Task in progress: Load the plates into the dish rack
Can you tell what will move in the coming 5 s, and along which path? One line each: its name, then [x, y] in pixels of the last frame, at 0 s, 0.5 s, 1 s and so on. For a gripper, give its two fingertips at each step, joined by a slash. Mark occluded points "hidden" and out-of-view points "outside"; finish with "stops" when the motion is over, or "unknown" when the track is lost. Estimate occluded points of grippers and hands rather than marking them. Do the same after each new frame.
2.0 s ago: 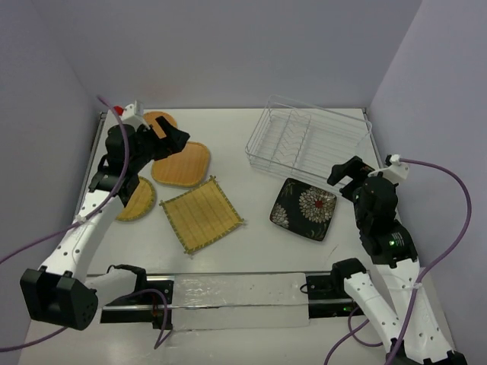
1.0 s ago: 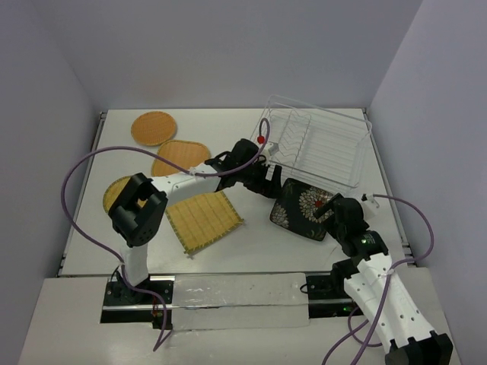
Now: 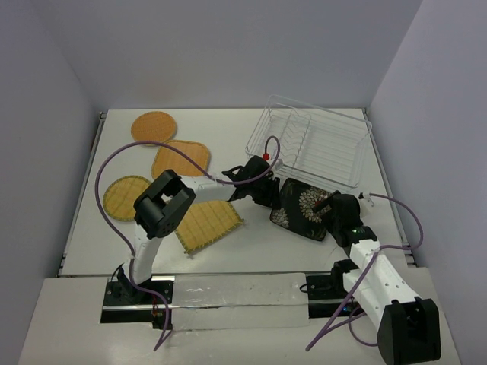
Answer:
black floral square plate: [304, 209] [302, 209] [300, 206] [296, 202] [292, 199] [294, 206] [295, 192] [302, 130] [303, 89] [302, 100] [298, 110]
robot's left gripper: [275, 205]/[281, 207] [277, 203]/[278, 204] [273, 204]/[274, 204] [270, 201]/[271, 202] [268, 202]/[268, 203] [254, 185]/[275, 190] [235, 166]/[258, 169] [193, 142]/[218, 138] [162, 143]/[187, 136] [157, 144]/[181, 136] [155, 143]/[180, 134]
robot's right gripper: [316, 207]/[331, 226] [310, 208]/[323, 222] [309, 203]/[321, 214] [309, 203]/[315, 207] [306, 199]/[309, 200] [309, 203]/[311, 204] [311, 187]/[314, 187] [317, 124]/[319, 123] [309, 69]/[311, 66] [302, 86]/[303, 84] [298, 97]/[299, 95]

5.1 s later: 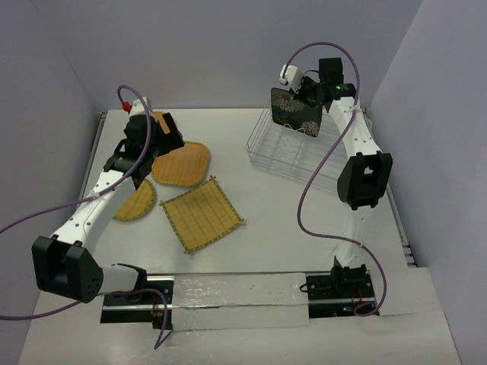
square yellow bamboo plate: [202, 215] [202, 215] [202, 215] [202, 215] [202, 215] [202, 215] [202, 212] [203, 207] [210, 195] [241, 144] [278, 82]
robot's left gripper: [155, 143]/[180, 134] [157, 144]/[181, 135] [159, 145]/[182, 136] [157, 177]/[178, 163] [166, 221]/[183, 205] [172, 231]/[189, 214] [174, 225]/[190, 208] [175, 221]/[191, 206] [181, 222]/[197, 207] [171, 205]/[188, 189] [162, 187]/[181, 171]
robot's right gripper: [298, 97]/[299, 95] [297, 102]/[299, 99] [297, 99]/[310, 81] [302, 78]/[329, 73] [227, 178]/[245, 170] [222, 212]/[238, 208] [217, 209]/[231, 206] [218, 203]/[228, 205] [221, 200]/[222, 200] [259, 137]/[260, 137] [297, 87]/[298, 85]

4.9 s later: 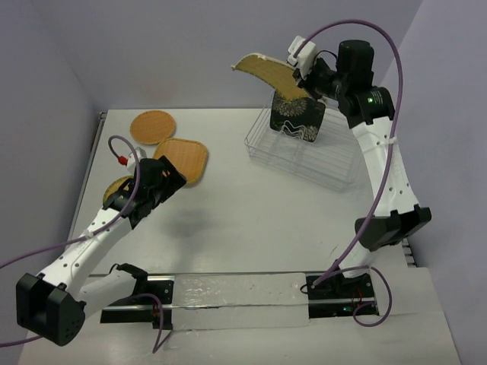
square yellow bamboo plate: [275, 76] [291, 108] [295, 116] [296, 117] [295, 117] [298, 122] [295, 124] [294, 123] [294, 122] [295, 117] [296, 116]
robot's left gripper: [164, 193]/[183, 177] [159, 172]/[179, 157] [154, 171]/[173, 156] [152, 171]/[172, 155] [154, 170]/[173, 155] [156, 167]/[175, 152] [156, 167]/[176, 152] [156, 165]/[175, 150] [157, 164]/[176, 150] [157, 166]/[176, 152] [152, 167]/[171, 152]
robot's right gripper: [296, 80]/[297, 78] [303, 110]/[304, 108] [305, 112]/[306, 110] [305, 113]/[305, 111] [304, 113]/[305, 112] [299, 116]/[304, 108] [290, 111]/[294, 105] [287, 108]/[288, 106] [284, 107]/[295, 91] [295, 97]/[308, 81] [286, 77]/[307, 59]

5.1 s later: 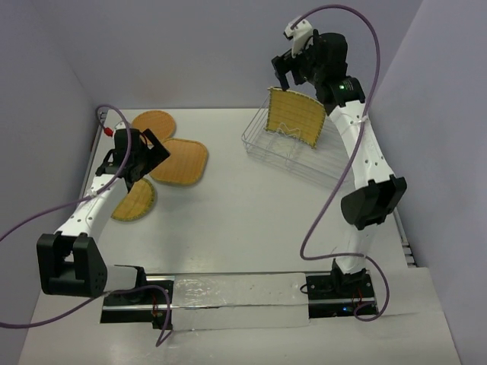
orange rounded square woven plate: [179, 161] [179, 161] [179, 161] [179, 161] [179, 161] [179, 159] [179, 155] [184, 154] [204, 132] [248, 100] [299, 111]
robot's left gripper: [148, 167]/[168, 152] [137, 156]/[157, 148] [145, 156]/[163, 151] [148, 162]/[164, 158] [152, 161]/[165, 158] [155, 161]/[167, 157] [158, 160]/[169, 157] [162, 161]/[172, 158] [145, 128]/[164, 122] [121, 146]/[139, 129] [118, 165]/[133, 144]
robot's right gripper: [275, 73]/[299, 56] [202, 135]/[225, 132] [194, 159]/[215, 162] [189, 161]/[209, 167] [184, 157]/[204, 165] [185, 155]/[202, 163] [189, 148]/[200, 155] [195, 152]/[196, 153] [207, 139]/[209, 139] [270, 83]/[272, 81] [299, 102]/[300, 99]

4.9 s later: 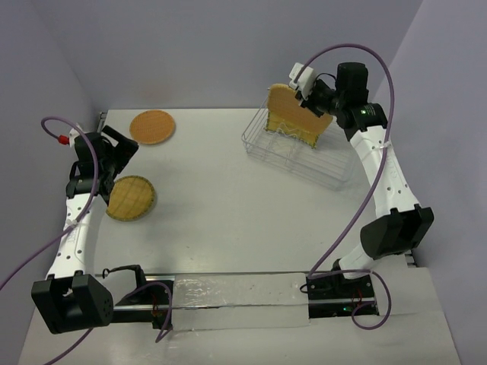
orange rounded square woven plate: [300, 109] [296, 117] [293, 117] [295, 110] [295, 109] [294, 115] [289, 125] [285, 124] stops
robot's left gripper: [119, 162]/[134, 142] [114, 170]/[129, 148] [114, 173]/[129, 151] [113, 171]/[128, 149] [113, 172]/[128, 150] [113, 173]/[129, 151] [112, 181]/[126, 158] [102, 204]/[111, 177] [103, 218]/[110, 191] [106, 223]/[112, 196] [109, 231]/[114, 203]
robot's right gripper: [299, 98]/[300, 96] [296, 106]/[297, 104] [292, 105]/[293, 103] [294, 97]/[295, 95] [294, 97]/[295, 95] [292, 102]/[293, 100] [288, 113]/[289, 111] [284, 114]/[295, 97] [289, 100]/[302, 83] [290, 98]/[304, 80] [296, 121]/[307, 102]

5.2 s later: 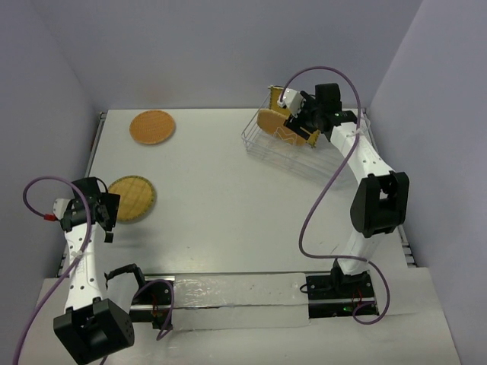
orange rounded square woven plate: [284, 127] [286, 123] [288, 117] stops
round yellow bamboo plate: [129, 198] [129, 198] [129, 198] [129, 198] [130, 192] [132, 182] [173, 177] [213, 177] [227, 188] [245, 152] [274, 103]
robot's left gripper: [110, 232]/[115, 205] [110, 237]/[114, 209] [113, 243]/[115, 216] [121, 241]/[121, 216] [121, 219]/[121, 199] [122, 197]/[122, 197] [144, 178]/[144, 178] [192, 177]/[192, 177] [202, 183]/[202, 183] [180, 154]/[199, 154] [132, 142]/[152, 128]
robot's right gripper: [297, 129]/[306, 111] [300, 115]/[313, 99] [292, 108]/[306, 92] [284, 104]/[300, 85] [285, 114]/[301, 95] [290, 115]/[308, 96] [255, 135]/[269, 116] [237, 172]/[242, 158] [238, 178]/[242, 169] [257, 154]/[257, 153] [304, 88]/[305, 87]

